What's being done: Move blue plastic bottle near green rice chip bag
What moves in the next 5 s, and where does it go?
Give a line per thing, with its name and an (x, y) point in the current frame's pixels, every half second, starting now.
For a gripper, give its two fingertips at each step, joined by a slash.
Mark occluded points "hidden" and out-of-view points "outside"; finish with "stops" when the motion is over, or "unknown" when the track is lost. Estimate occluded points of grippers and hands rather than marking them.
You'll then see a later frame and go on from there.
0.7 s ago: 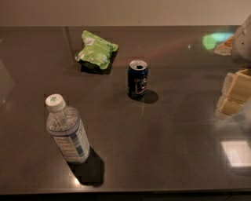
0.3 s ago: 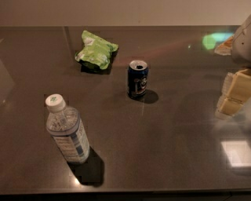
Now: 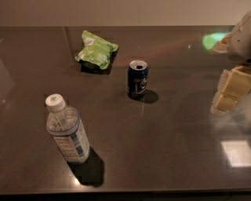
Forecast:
robot gripper: (215, 112)/(213, 49) (195, 105)/(195, 47) (176, 102)/(179, 46) (153, 108)/(156, 49) (137, 117)/(138, 56) (125, 127)/(121, 65) (112, 136)/(105, 73) (99, 142)/(92, 77) (86, 149)/(79, 81) (73, 154)/(65, 89) (60, 151)/(58, 100)

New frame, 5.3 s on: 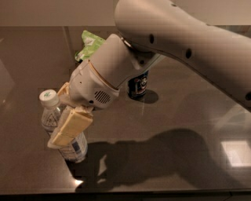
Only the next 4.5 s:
clear plastic bottle with blue label: (64, 128) (67, 119) (74, 97) (90, 72) (103, 54) (106, 48) (112, 46) (117, 47) (119, 49) (118, 50)
robot gripper: (50, 145)/(54, 110) (52, 134)/(56, 103) (58, 107)/(64, 81) (76, 78)/(82, 55) (92, 58)/(98, 39) (96, 48)/(101, 33) (102, 46)/(107, 32) (108, 46)/(113, 33) (110, 48)/(115, 35) (109, 50)/(114, 37)

